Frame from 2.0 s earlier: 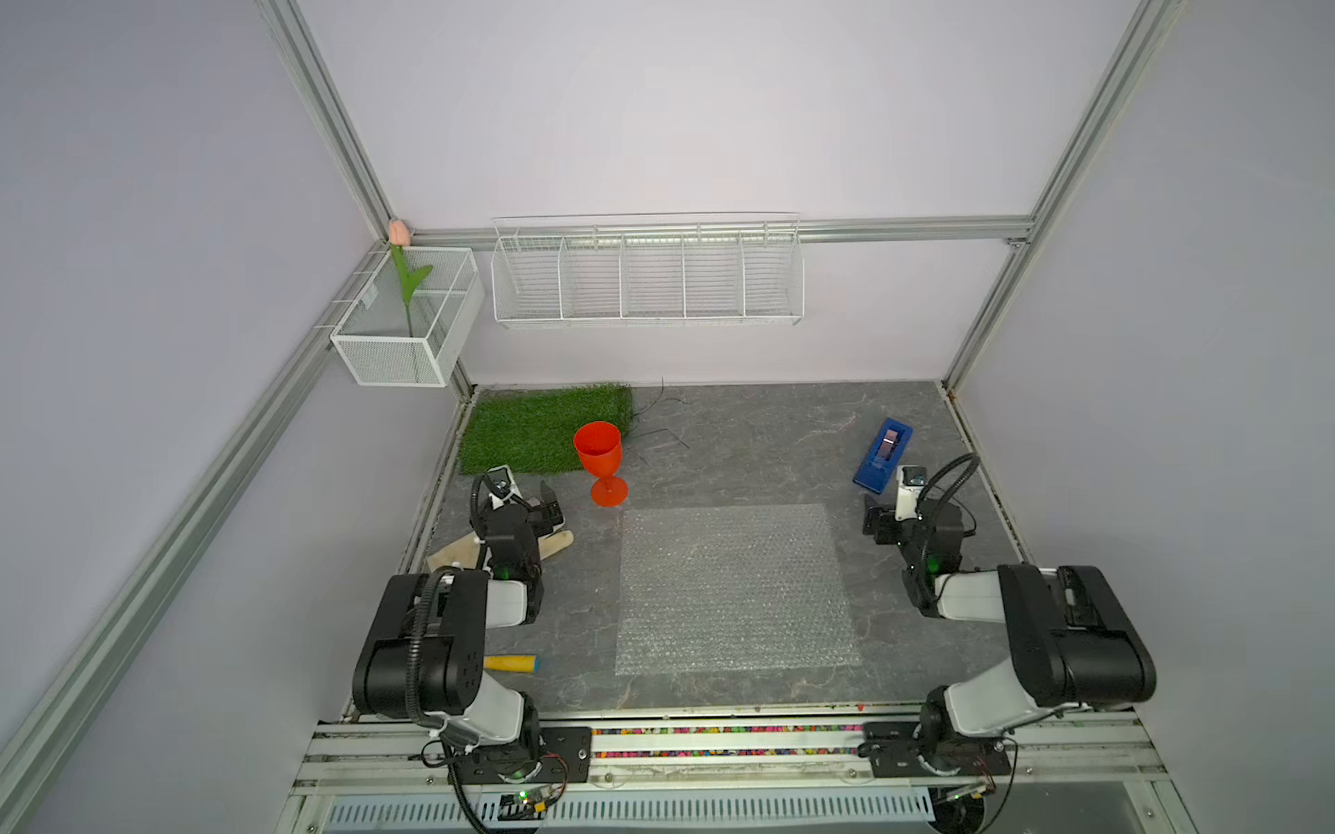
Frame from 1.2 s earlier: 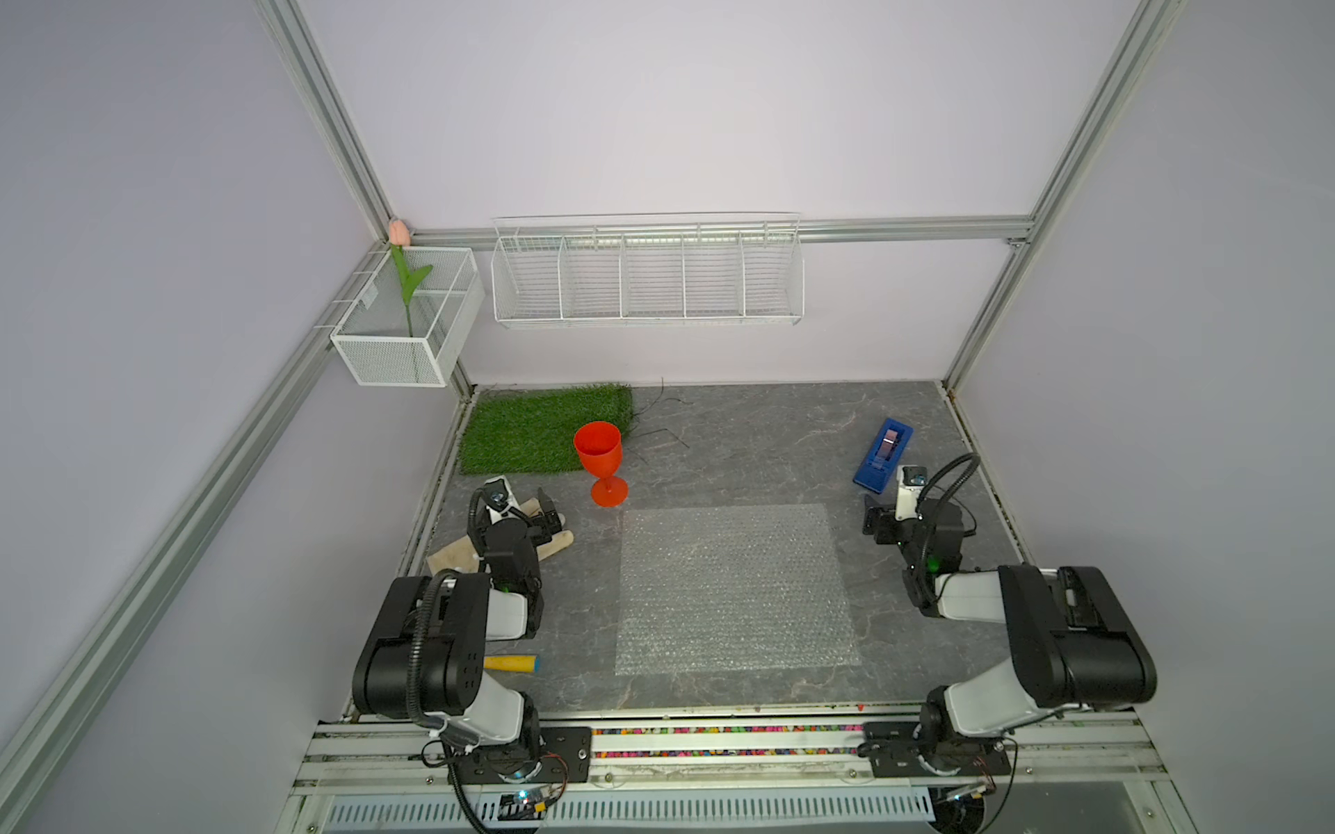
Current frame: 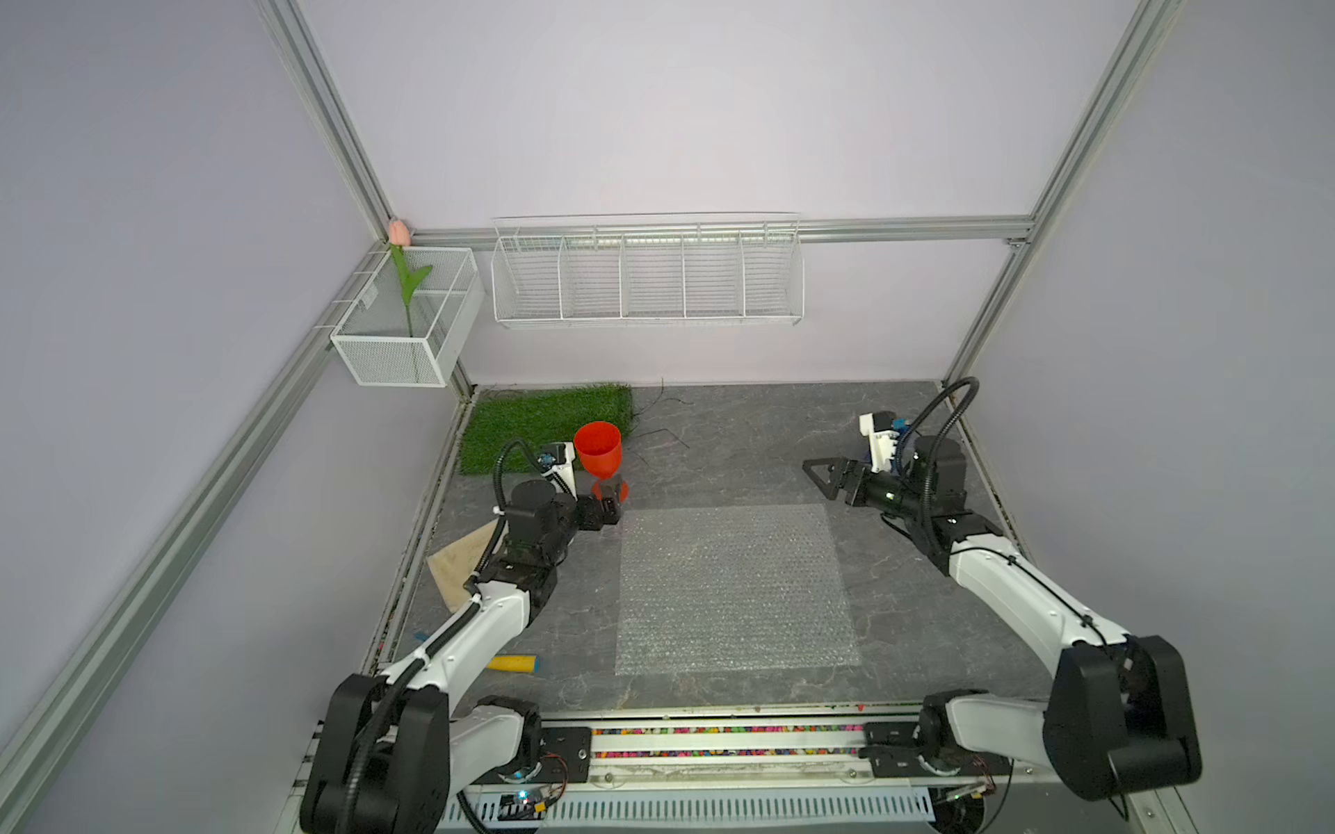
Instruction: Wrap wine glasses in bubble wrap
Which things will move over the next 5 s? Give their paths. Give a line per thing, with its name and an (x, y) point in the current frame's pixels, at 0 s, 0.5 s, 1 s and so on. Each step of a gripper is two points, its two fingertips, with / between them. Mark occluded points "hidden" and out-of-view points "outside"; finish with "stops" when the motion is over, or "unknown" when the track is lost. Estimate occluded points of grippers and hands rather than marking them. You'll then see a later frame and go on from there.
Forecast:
red plastic wine glass: (601, 459) (601, 459) (605, 457) (606, 458) (618, 480) (648, 580) (648, 595) (655, 594) (661, 586) stops
robot's left gripper: (568, 477)/(618, 478) (578, 455)/(627, 457) (581, 439)/(629, 441) (584, 440)/(622, 441) (589, 453)/(627, 452) (629, 548)/(662, 544) (636, 558)/(669, 553) (643, 568)/(674, 564) (643, 562)/(688, 554) (617, 533)/(666, 520) (596, 604)/(624, 592)
robot's right gripper: (805, 463)/(830, 465) (785, 483)/(809, 479) (779, 491)/(803, 485) (778, 494)/(803, 488) (769, 507)/(795, 499) (771, 525)/(799, 517) (769, 532)/(799, 524) (768, 534)/(799, 526) (770, 540)/(802, 532) (755, 550)/(786, 544) (721, 571)/(754, 566)

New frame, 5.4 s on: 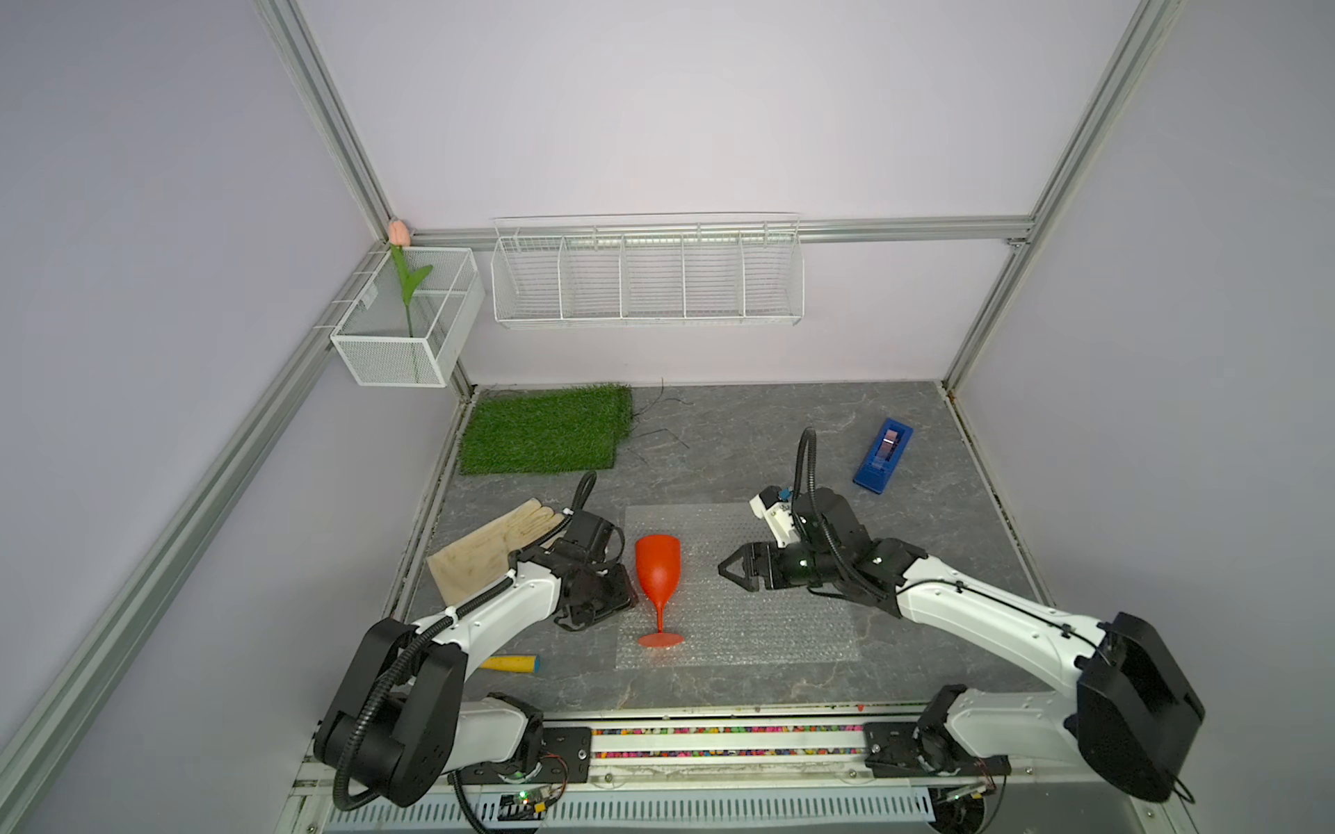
red plastic wine glass: (659, 582) (663, 579) (682, 577) (715, 576) (731, 577) stops
clear bubble wrap sheet: (734, 586) (737, 585) (744, 582) (757, 580) stops
robot's left gripper: (614, 610)/(636, 600) (630, 600)/(632, 599) (655, 581)/(657, 580) (690, 571)/(692, 570) (734, 577)/(736, 577) (748, 584)/(757, 581) (748, 584)/(757, 581) (748, 584)/(757, 581) (737, 553)/(767, 545) (687, 547)/(730, 539) (698, 561)/(742, 552)
robot's right gripper: (719, 568)/(747, 565) (720, 567)/(746, 565) (720, 572)/(746, 575) (725, 564)/(748, 574) (741, 555)/(762, 566) (754, 553)/(774, 562) (750, 556)/(762, 561) (747, 556)/(750, 558) (755, 563)/(755, 564) stops

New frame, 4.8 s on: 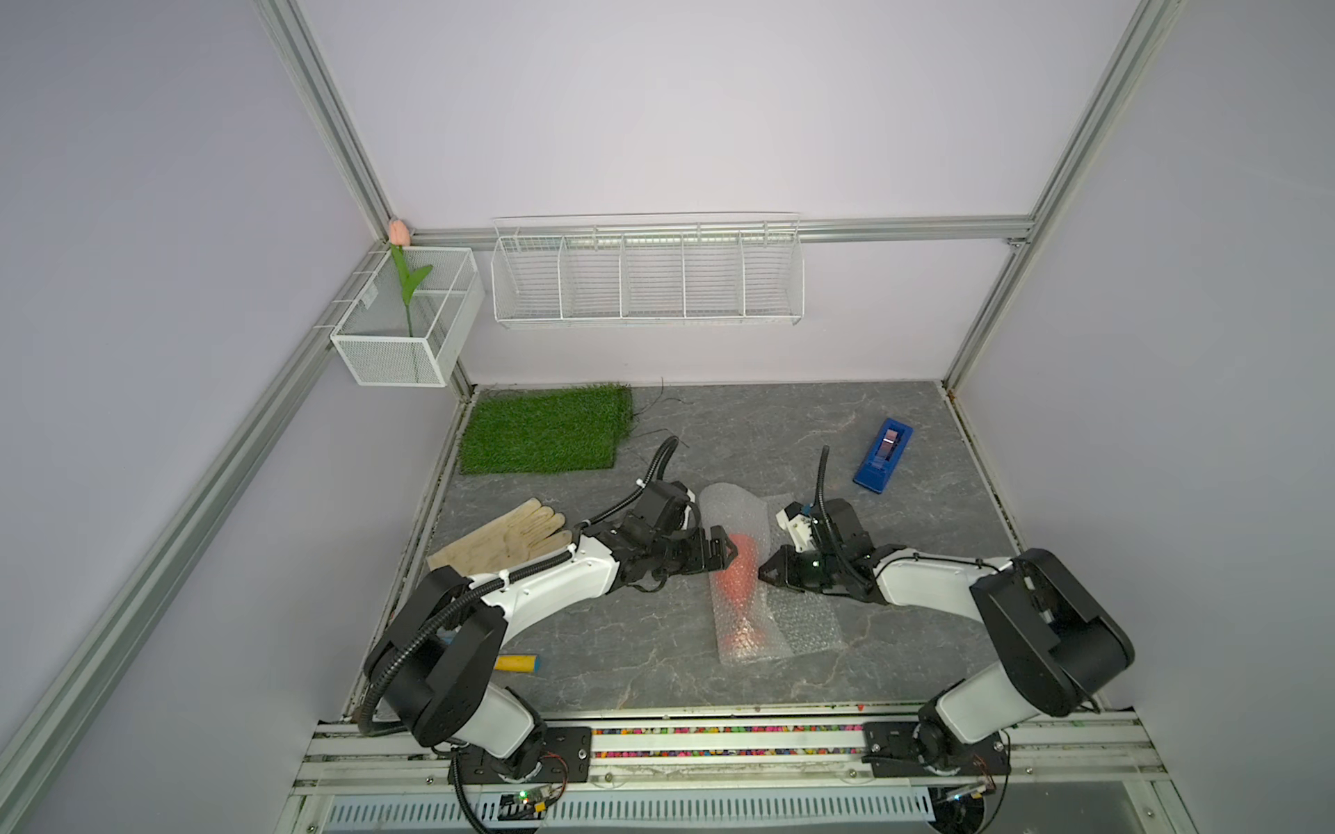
red plastic wine glass: (736, 586) (729, 588) (724, 588) (720, 588) (712, 587) (702, 586) (699, 587) (696, 588) (700, 597) (708, 604) (712, 607)
clear bubble wrap sheet: (768, 578) (764, 578) (760, 578) (756, 578) (749, 578) (738, 578) (728, 582) (718, 585) (720, 591) (726, 596) (729, 598)

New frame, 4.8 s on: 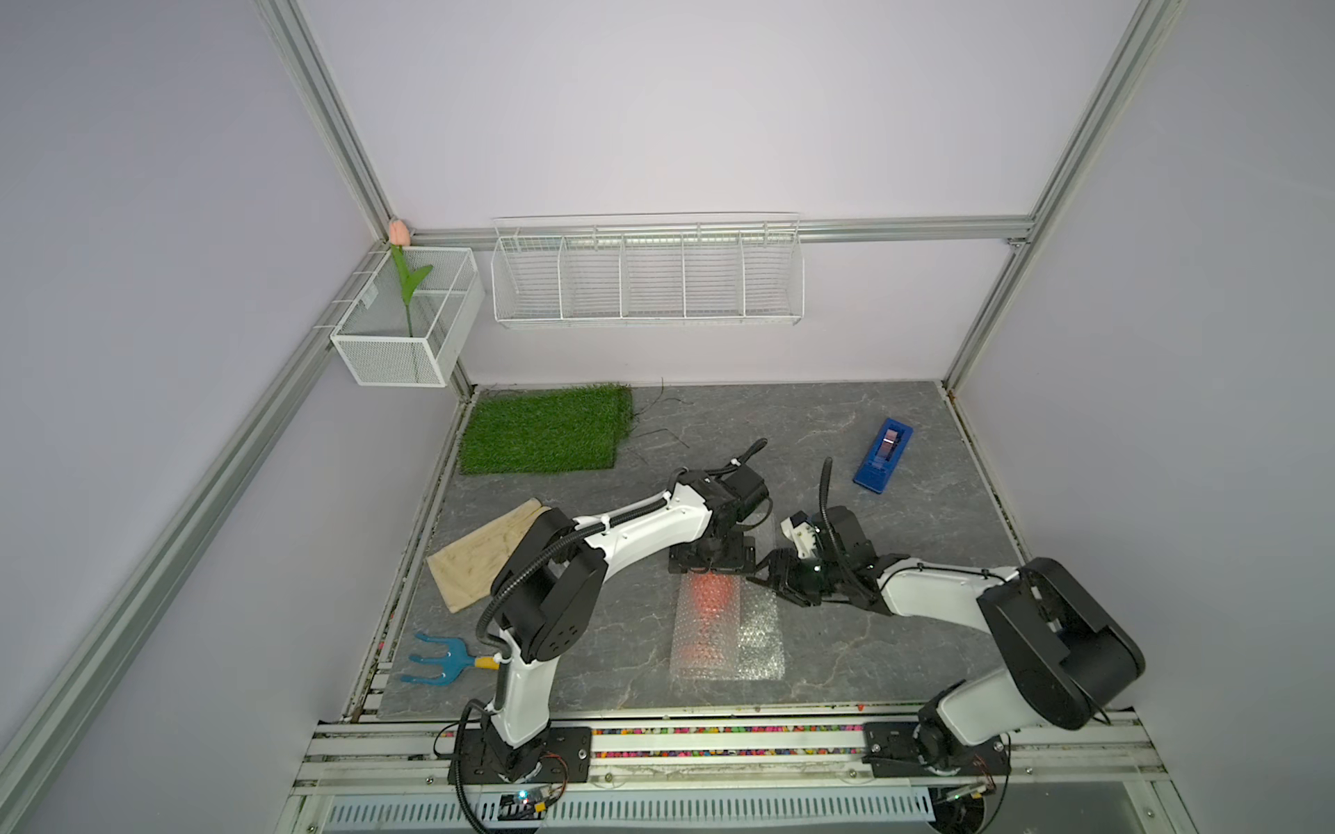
red plastic wine glass: (711, 607) (714, 607) (717, 609) (714, 613) (721, 615) (730, 609) (734, 607) (736, 607) (740, 595) (747, 580) (763, 563)
clear bubble wrap sheet: (728, 598) (729, 597) (731, 599) (730, 600) (732, 604) (730, 598) (734, 596) (734, 598) (738, 590) (747, 575) (764, 559)
robot's left gripper: (688, 570)/(742, 571) (691, 571)/(745, 568) (694, 576)/(747, 569) (686, 592)/(739, 583) (695, 615)/(749, 606) (705, 607)/(758, 596) (713, 605)/(765, 595) (713, 611)/(763, 603) (723, 605)/(756, 601) (736, 587)/(756, 588) (753, 569)/(770, 573)
robot's right gripper: (747, 575)/(764, 585) (745, 575)/(760, 586) (747, 576)/(761, 588) (745, 572)/(759, 584) (739, 574)/(753, 587) (743, 565)/(757, 577) (745, 564)/(759, 576) (745, 564)/(760, 577) (754, 557)/(770, 571) (785, 550)/(803, 563) (781, 540)/(798, 550)

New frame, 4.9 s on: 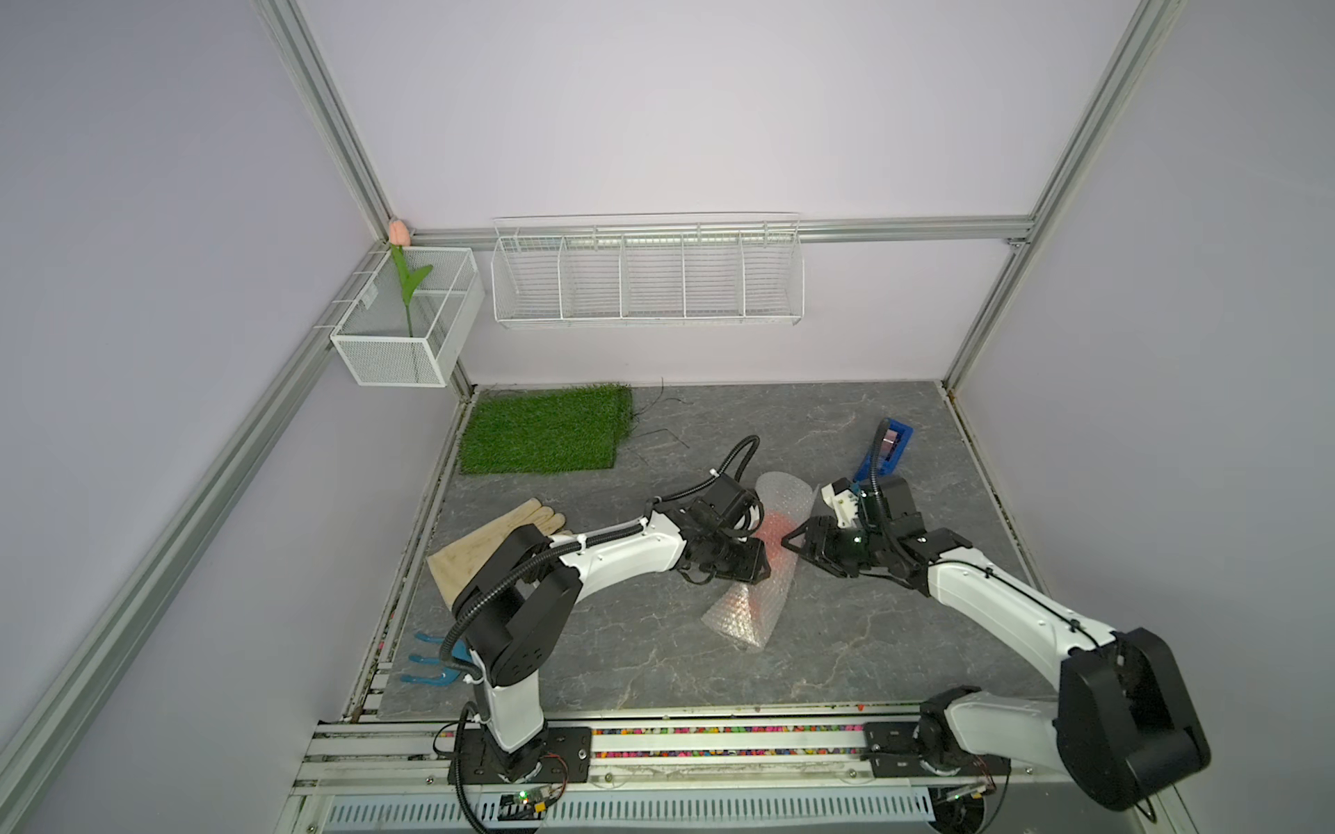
robot's right gripper: (782, 541)/(799, 552) (785, 540)/(801, 550) (785, 538)/(804, 547) (786, 537)/(797, 542) (788, 537)/(799, 542) (793, 540)/(795, 541) (795, 535)/(796, 536) (787, 536)/(788, 537) (783, 536)/(787, 538) (791, 523)/(805, 530) (804, 523)/(817, 531)

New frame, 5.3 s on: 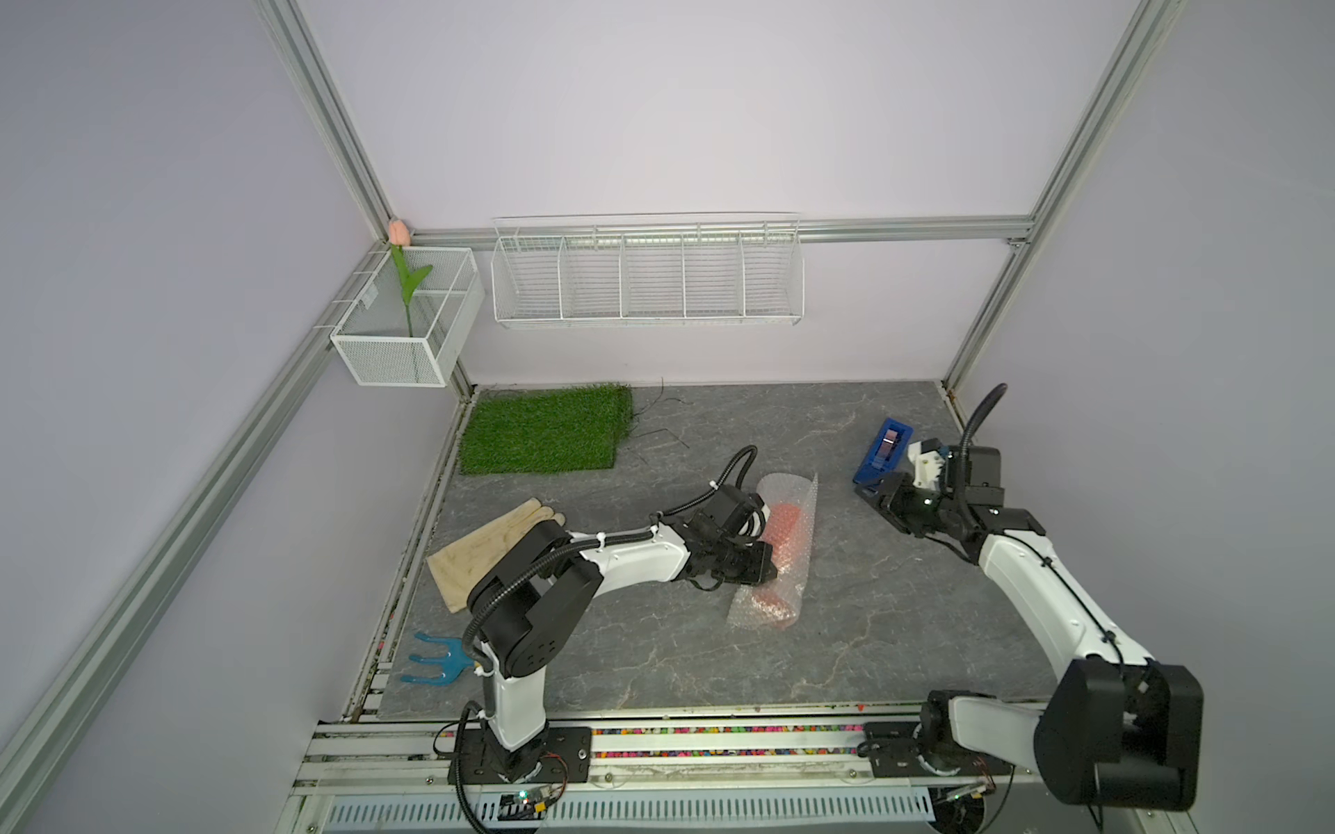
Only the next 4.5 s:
robot's right gripper: (856, 487)/(869, 499) (892, 447)/(904, 464) (885, 445)/(897, 461) (882, 446)/(891, 458) (879, 448)/(885, 456) (879, 446)/(880, 449) (878, 449)/(879, 450) (885, 435)/(886, 436) (878, 452)/(878, 453) (873, 475)/(873, 476)

